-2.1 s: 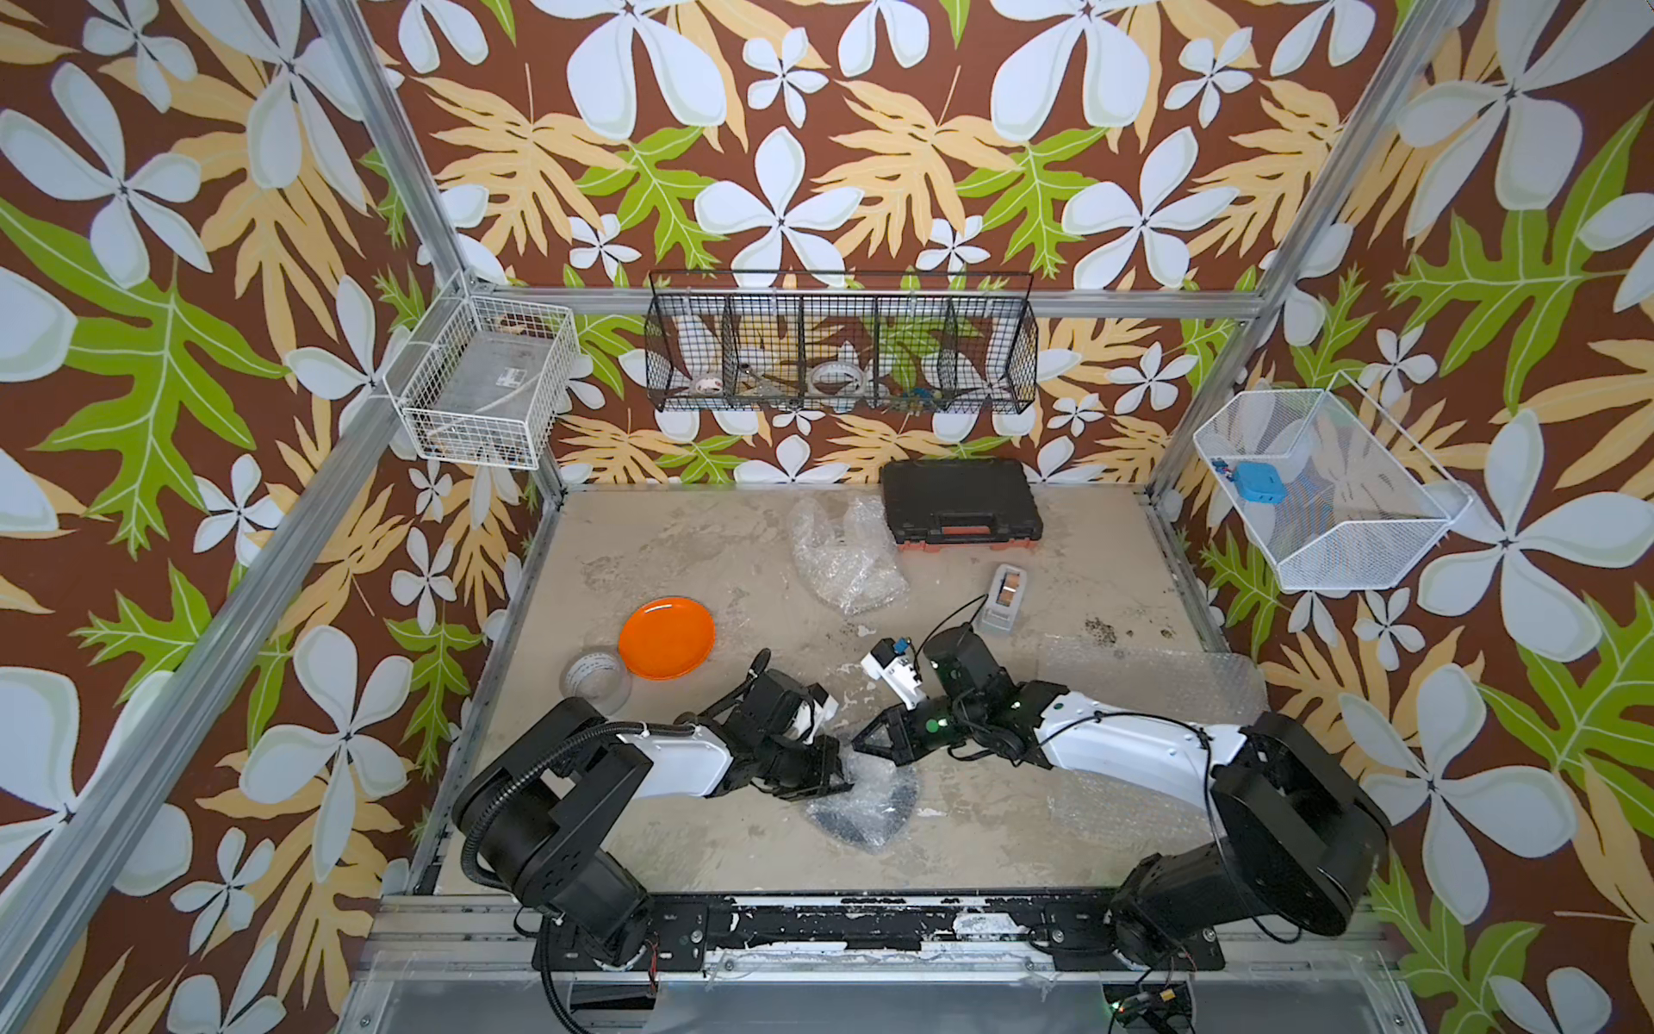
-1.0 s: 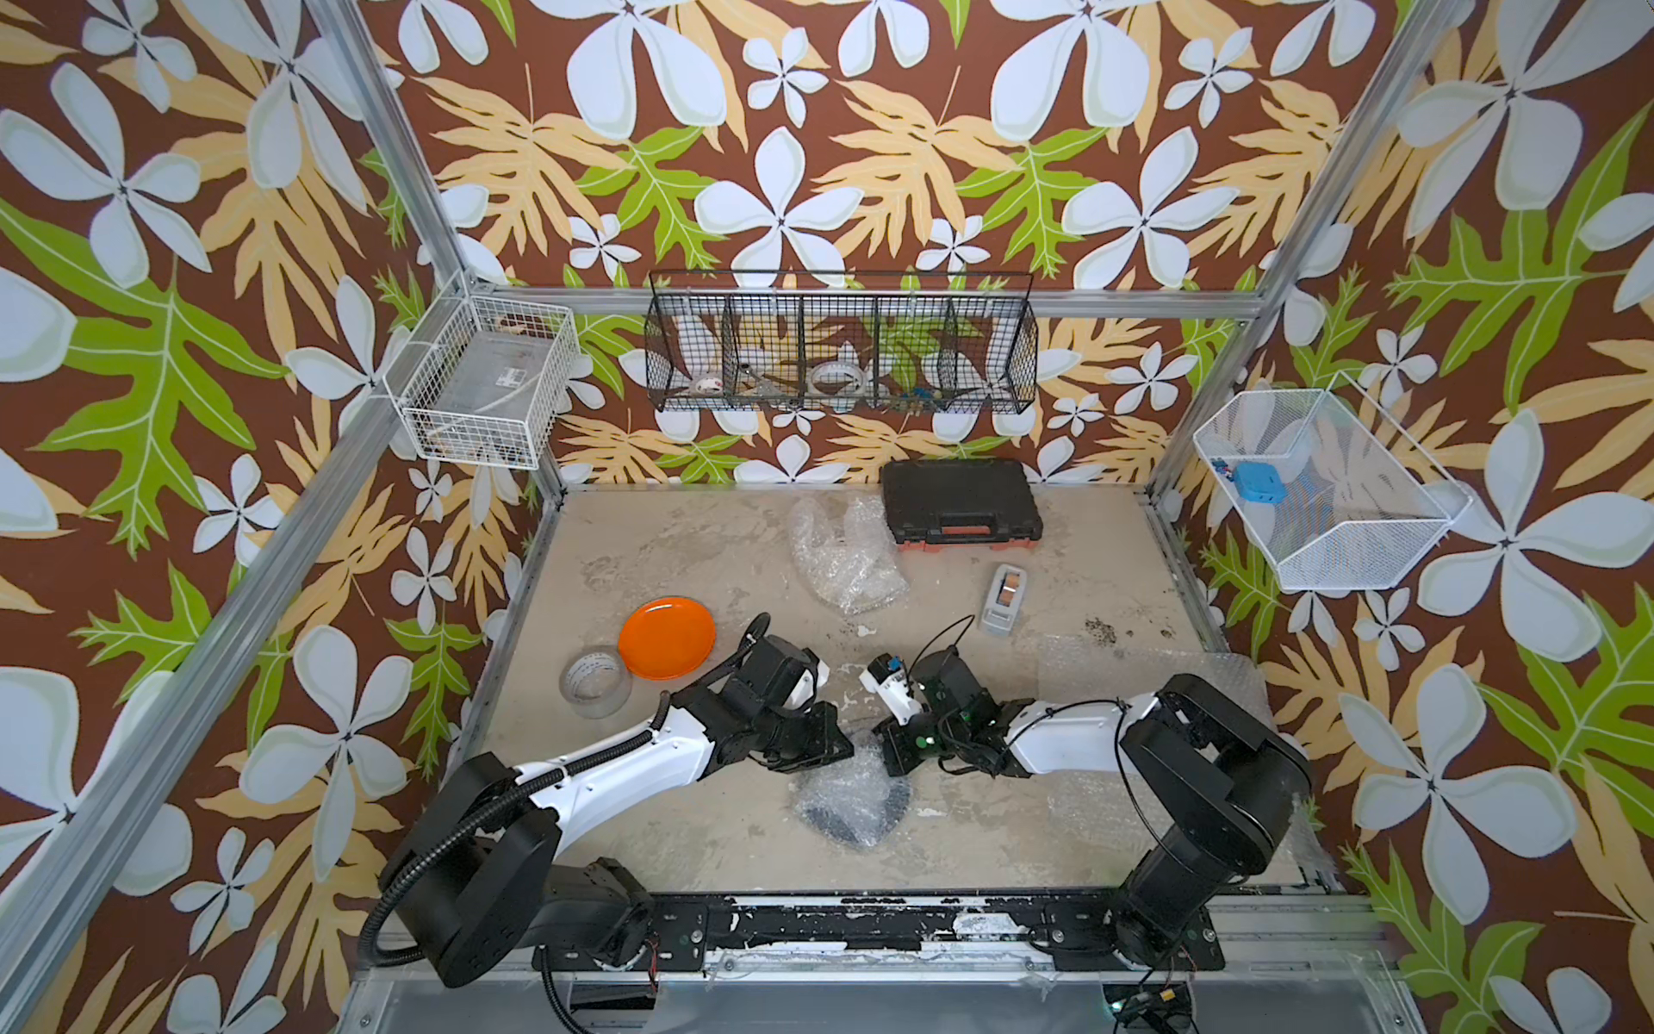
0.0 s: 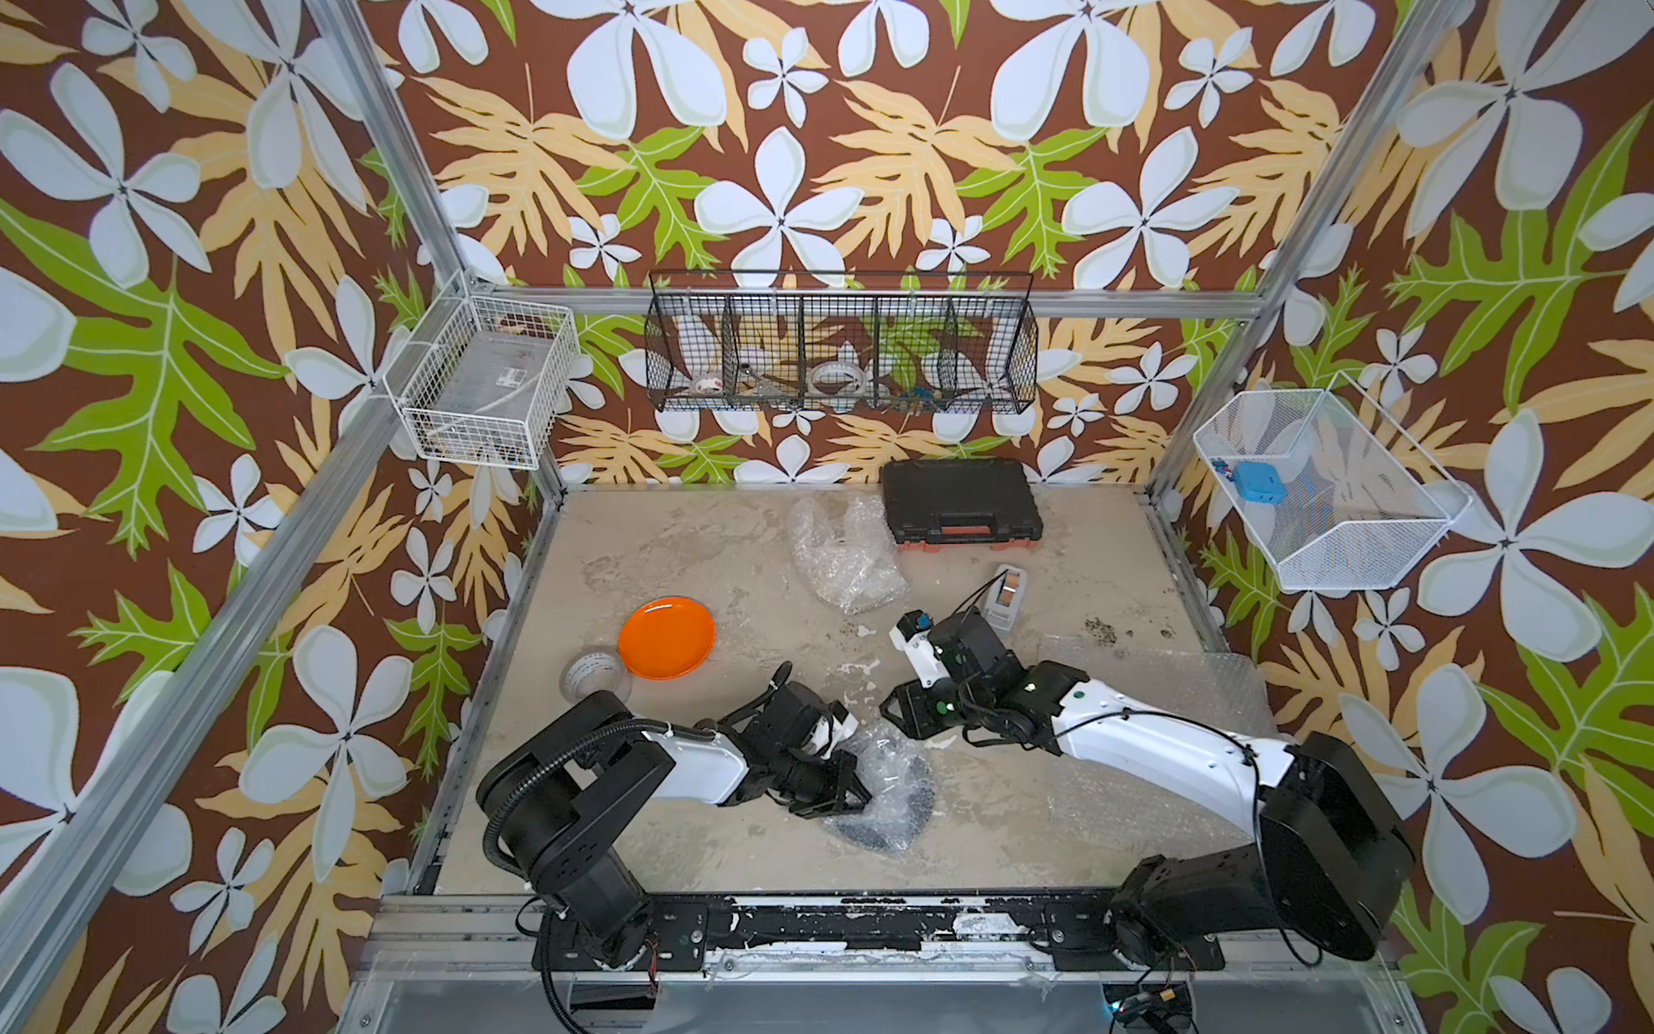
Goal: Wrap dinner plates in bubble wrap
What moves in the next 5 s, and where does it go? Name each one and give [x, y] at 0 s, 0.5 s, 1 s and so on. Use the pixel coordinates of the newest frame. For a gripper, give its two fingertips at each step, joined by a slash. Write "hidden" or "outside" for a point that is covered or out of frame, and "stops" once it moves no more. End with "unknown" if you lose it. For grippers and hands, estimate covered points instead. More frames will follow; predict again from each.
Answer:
robot's left gripper: [868, 812]/[868, 812] [869, 812]/[869, 811] [869, 812]/[869, 812] [869, 811]/[869, 811] [868, 810]/[868, 810] [868, 810]/[868, 810] [869, 811]/[869, 811] [843, 770]/[859, 767] [774, 663]/[803, 657] [835, 743]/[843, 741] [847, 796]/[851, 795]
robot's right gripper: [880, 711]/[900, 704] [889, 805]/[891, 805] [904, 830]/[905, 830] [896, 766]/[897, 766] [883, 734]/[884, 734] [908, 728]/[912, 728] [925, 797]/[938, 802] [922, 778]/[923, 779] [910, 709]/[911, 709] [908, 743]/[909, 744] [914, 730]/[930, 734]

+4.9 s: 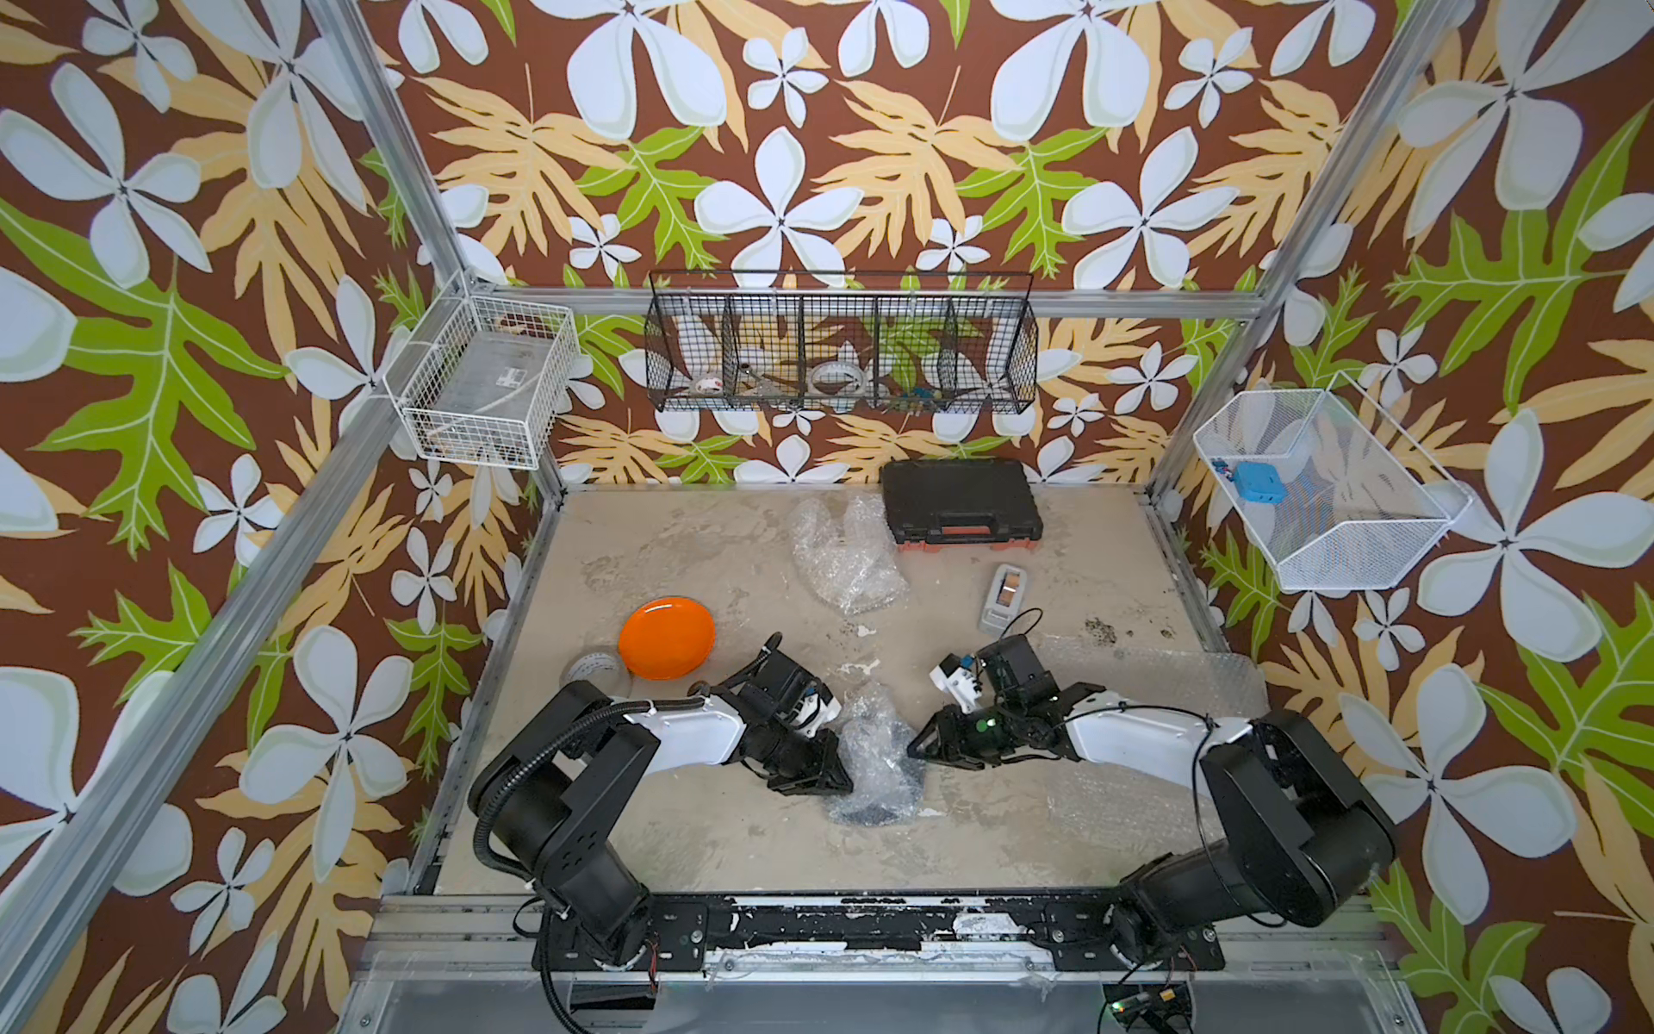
robot's left gripper: [844, 795]/[849, 794] [849, 795]/[853, 795] [860, 732]/[866, 731] [877, 782]/[878, 782] stops
robot's right gripper: [909, 751]/[922, 755] [872, 749]/[876, 749] [885, 779]/[885, 779] [908, 747]/[909, 747] [897, 776]/[898, 776] [909, 753]/[910, 753] [932, 745]/[934, 744] [925, 783]/[926, 782] [922, 765]/[923, 764] [948, 752]/[951, 752] [930, 774]/[944, 780]

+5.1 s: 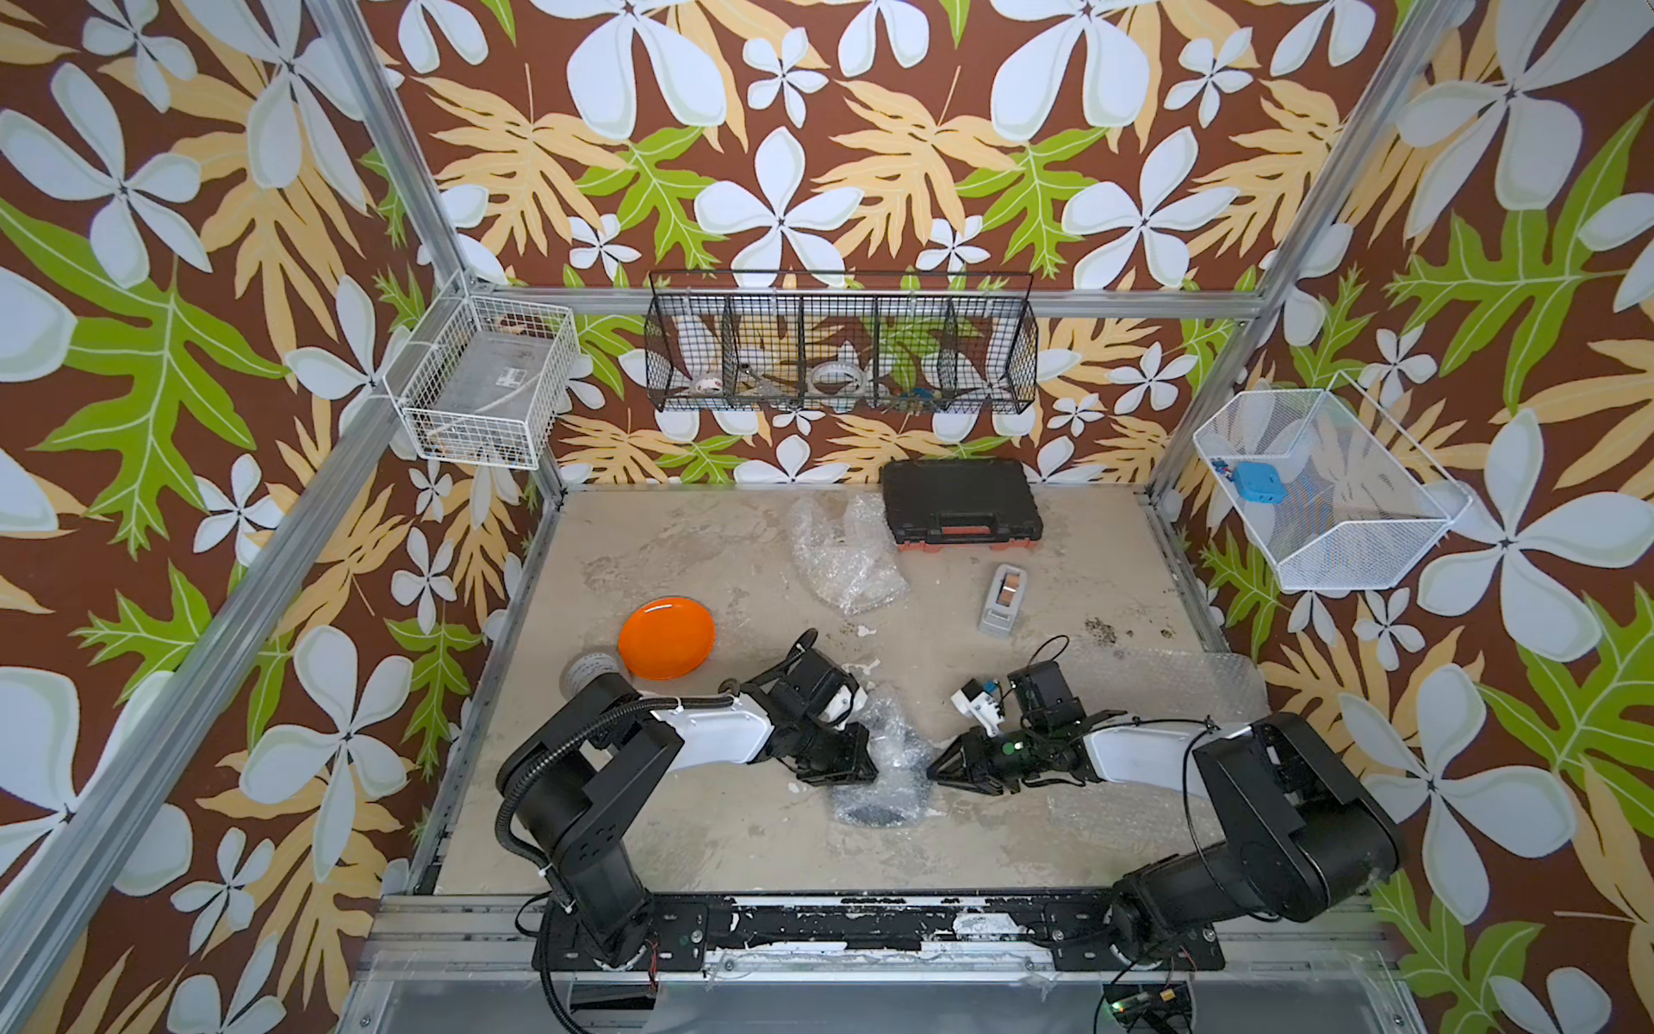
bubble-wrapped gray plate: [879, 763] [876, 763] [875, 699] [873, 646] [871, 630] [869, 614] [850, 517] [850, 556] stops
clear bubble wrap sheet: [1166, 760] [1166, 760] [1166, 760] [1166, 760] [1166, 760] [1166, 760] [1166, 760] [1166, 760] [1166, 760] [1150, 755] [1097, 770]
robot's left gripper: [873, 777]/[876, 777] [876, 724]/[892, 722] [783, 632]/[804, 627] [738, 675]/[758, 668] [751, 681]/[770, 674] [750, 685]/[769, 678] [737, 674]/[757, 667] [729, 687]/[750, 680] [724, 644]/[746, 639] [729, 678]/[750, 673] [727, 661]/[746, 657]
robot's right gripper: [928, 776]/[938, 781] [926, 767]/[926, 767] [918, 680]/[919, 680] [924, 668]/[925, 669] [913, 690]/[928, 702] [911, 676]/[912, 677] [885, 533]/[886, 533] [881, 565]/[884, 568] [954, 571]/[974, 583] [1021, 691]/[1039, 697] [899, 732]/[900, 733]

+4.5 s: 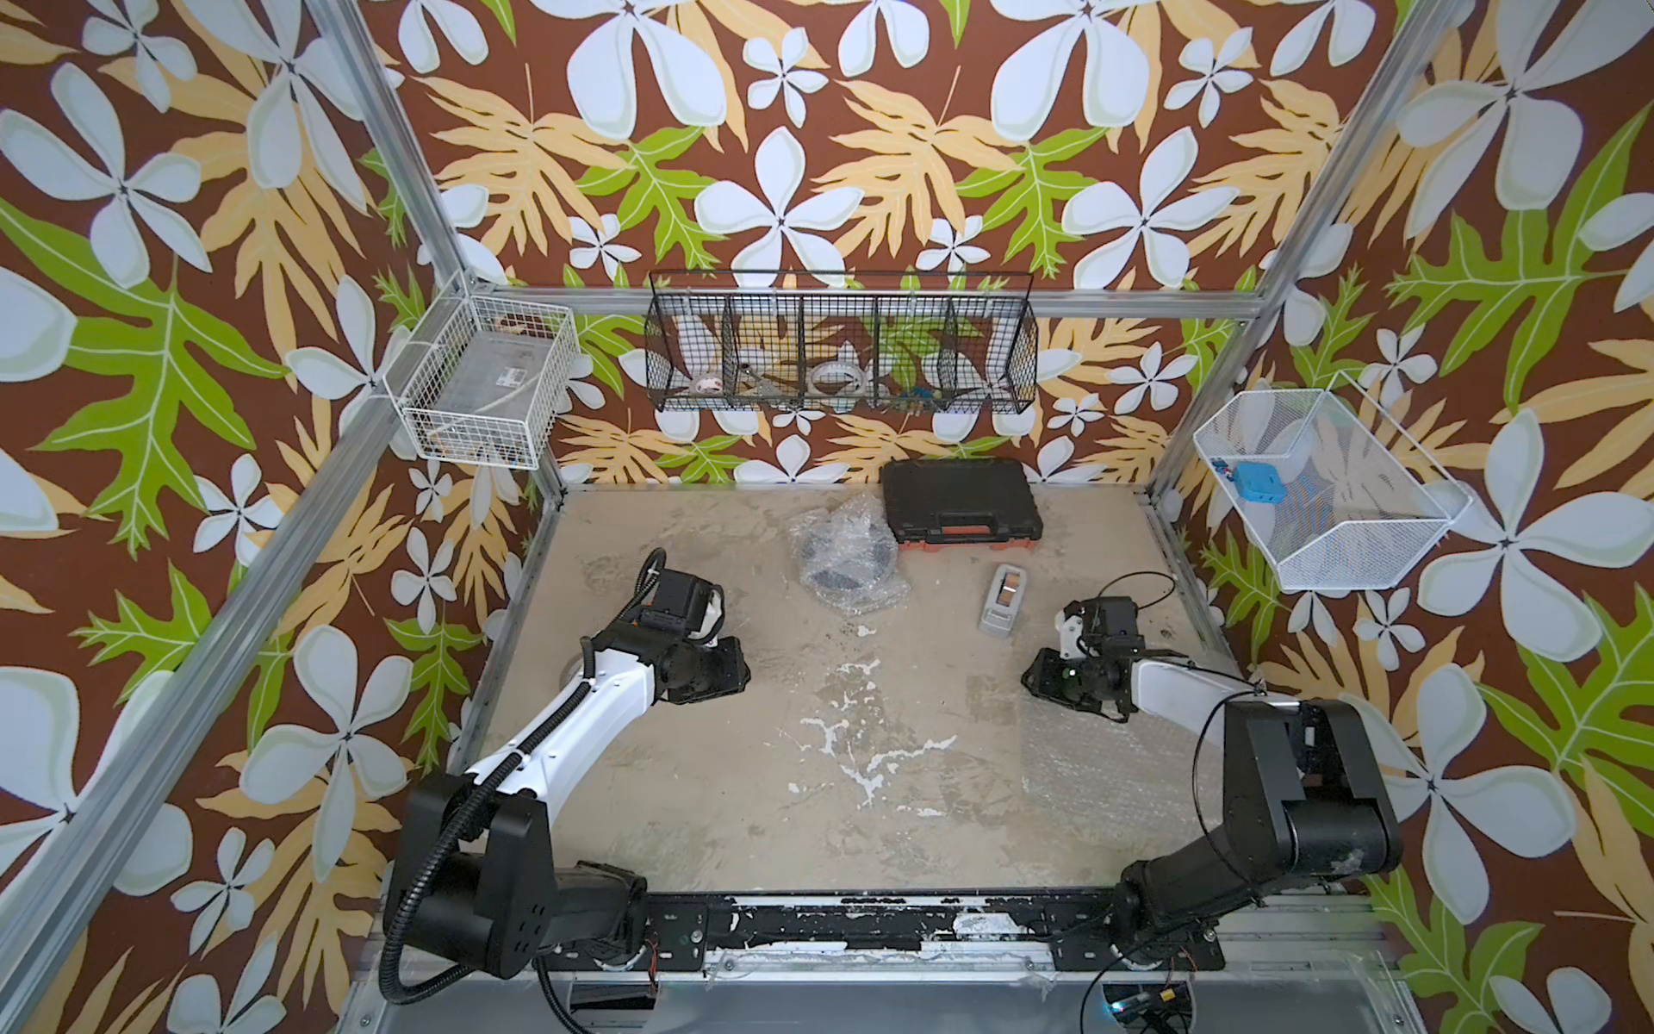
orange plate: hidden hidden [667, 636] [667, 636] [667, 636] hidden hidden [845, 667] [907, 723] [913, 738] [866, 742]
clear bubble wrap sheet: [1150, 755] [1097, 770] [1044, 785] [978, 768] [934, 752] [933, 752] [933, 752] [933, 752] [933, 752] [922, 748] [878, 759]
robot's left gripper: [729, 678]/[750, 673] [727, 661]/[746, 657] [781, 694]/[799, 691] [771, 664]/[791, 661] [755, 651]/[777, 648] [735, 633]/[760, 629] [730, 650]/[754, 645] [748, 668]/[768, 664] [843, 752]/[846, 752] [814, 758]/[815, 757] [761, 730]/[772, 727]
robot's right gripper: [1021, 691]/[1039, 697] [899, 732]/[900, 733] [959, 767]/[974, 773] [876, 769]/[887, 776] [789, 678]/[806, 686] [698, 633]/[718, 642] [699, 636]/[704, 638] [836, 649]/[838, 649] [962, 738]/[963, 738] [958, 716]/[981, 722] [864, 827]/[874, 794]

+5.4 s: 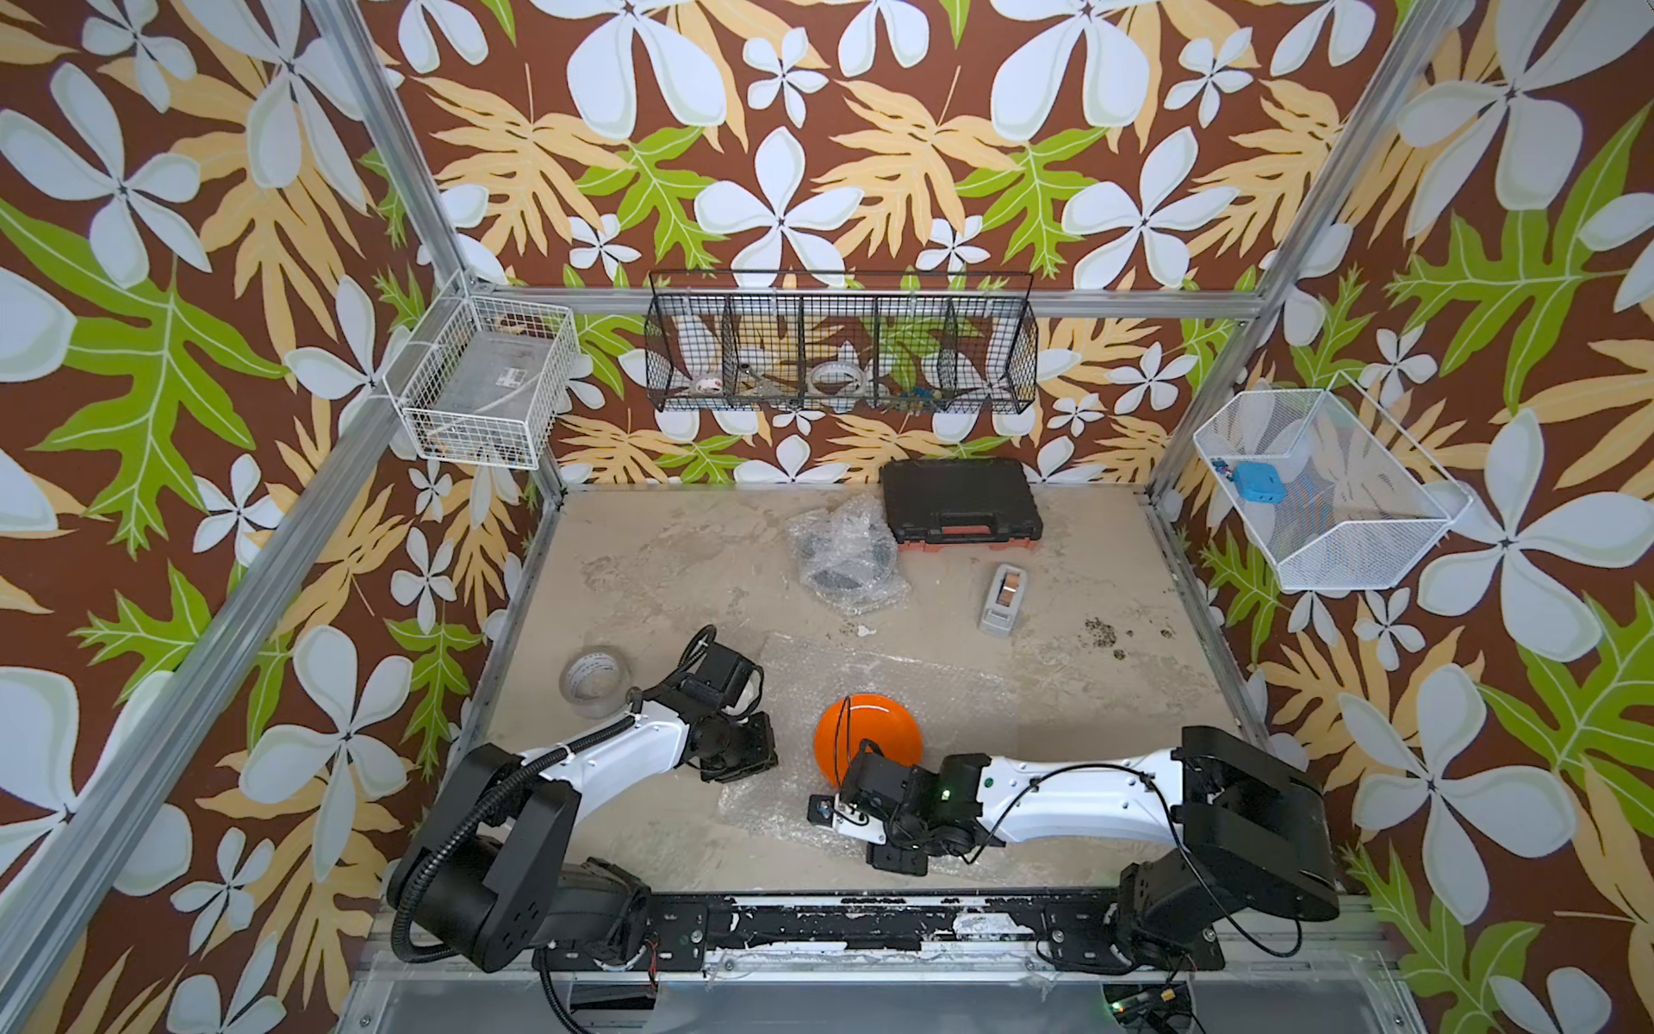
clear bubble wrap sheet: [876, 757] [876, 757] [875, 743] [875, 730] [880, 723] [886, 720] [885, 720] [865, 715] [843, 712] stops
robot's left gripper: [766, 764]/[777, 760] [756, 765]/[771, 759] [759, 772]/[775, 764] [771, 702]/[779, 700] [860, 754]/[861, 754] [874, 758]/[875, 758] [868, 753]/[868, 753] [865, 756]/[865, 756] [867, 730]/[868, 730] [869, 752]/[880, 750] [870, 741]/[879, 740]
robot's right gripper: [874, 854]/[877, 819] [878, 878]/[877, 841] [874, 851]/[874, 848] [880, 784]/[880, 782] [889, 759]/[890, 758] [943, 714]/[969, 715] [976, 769]/[997, 782] [919, 720]/[920, 721] [867, 724]/[868, 724] [873, 725]/[874, 726] [903, 645]/[921, 657]

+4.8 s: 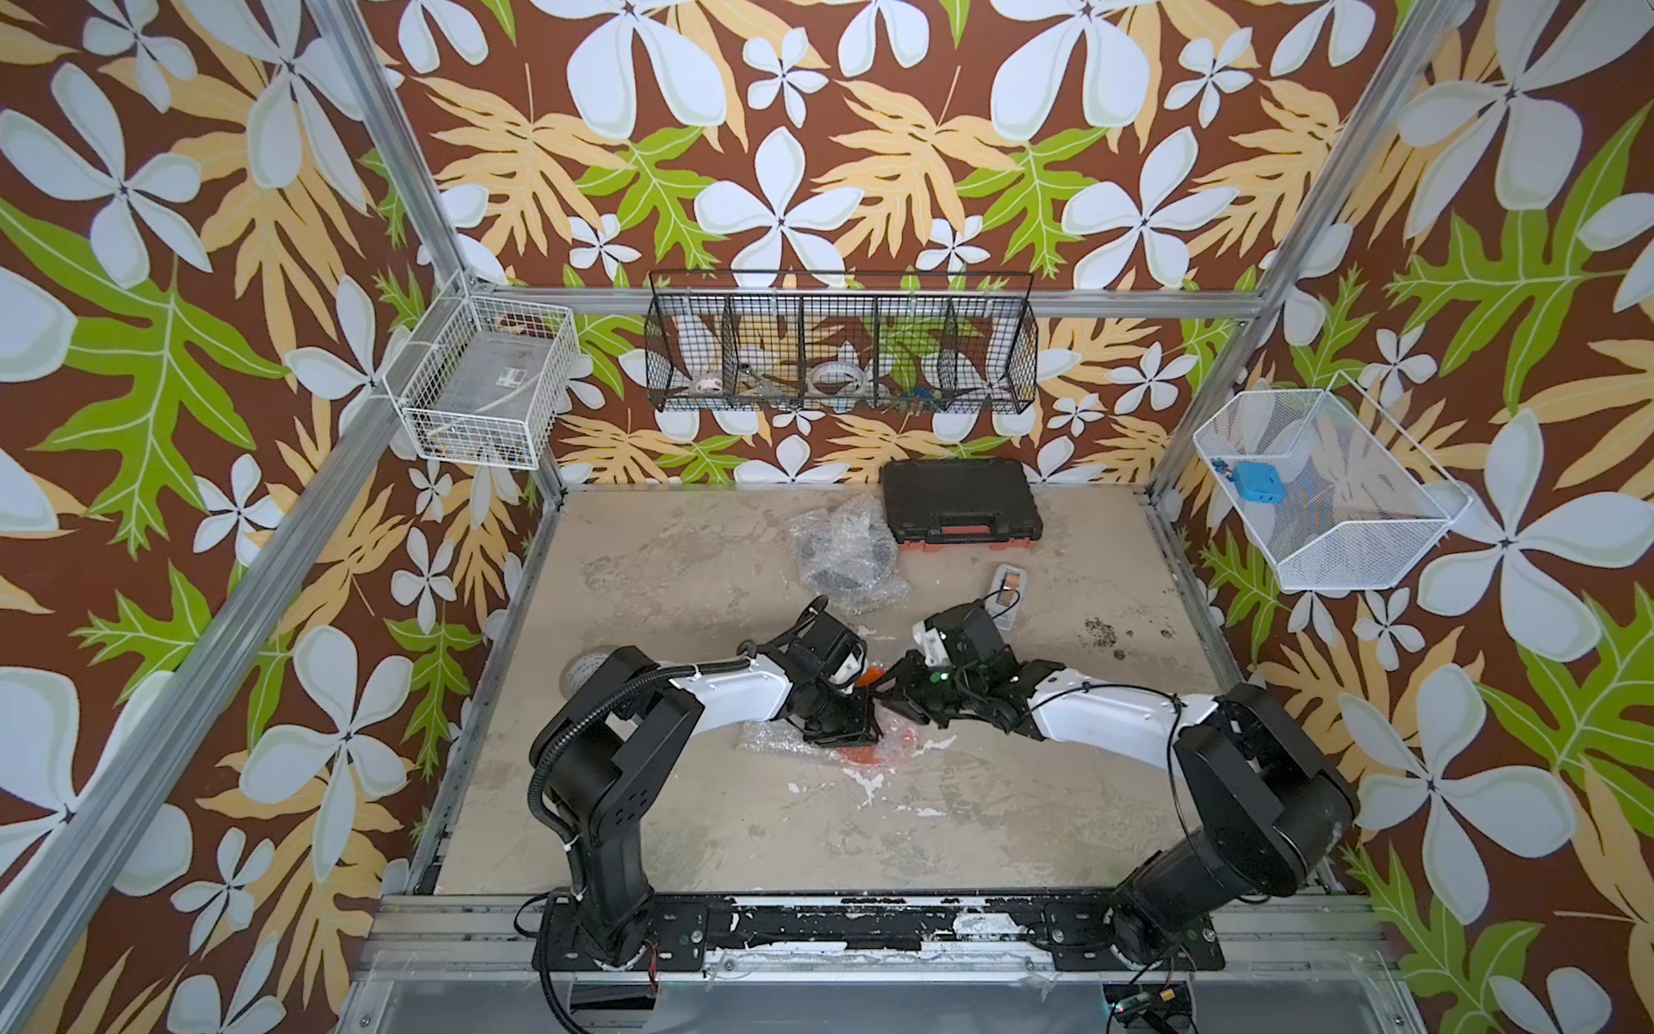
orange plate: [868, 716] [873, 716] [871, 716] [869, 722] [867, 728] [871, 734] [869, 736] [867, 741] [873, 746] [871, 744] [881, 755]
clear bubble wrap sheet: [843, 706] [850, 706] [845, 706] [838, 713] [831, 720] [833, 726] [837, 730] [845, 741] [856, 746] [850, 742] [866, 752]
robot's left gripper: [868, 742]/[878, 741] [871, 741]/[879, 740] [870, 740]/[871, 740] [861, 739]/[861, 739] [746, 653]/[765, 647] [748, 683]/[769, 670] [797, 671]/[797, 671] [874, 725]/[874, 725] [870, 737]/[871, 737] [894, 714]/[894, 714] [890, 759]/[890, 759]
robot's right gripper: [869, 689]/[879, 697] [936, 629]/[968, 642] [921, 643]/[922, 644] [857, 744]/[858, 745] [867, 758]/[868, 758] [883, 766]/[884, 767] [864, 742]/[865, 742] [859, 751]/[861, 752] [880, 732]/[896, 734] [877, 770]/[878, 770] [880, 737]/[889, 739]

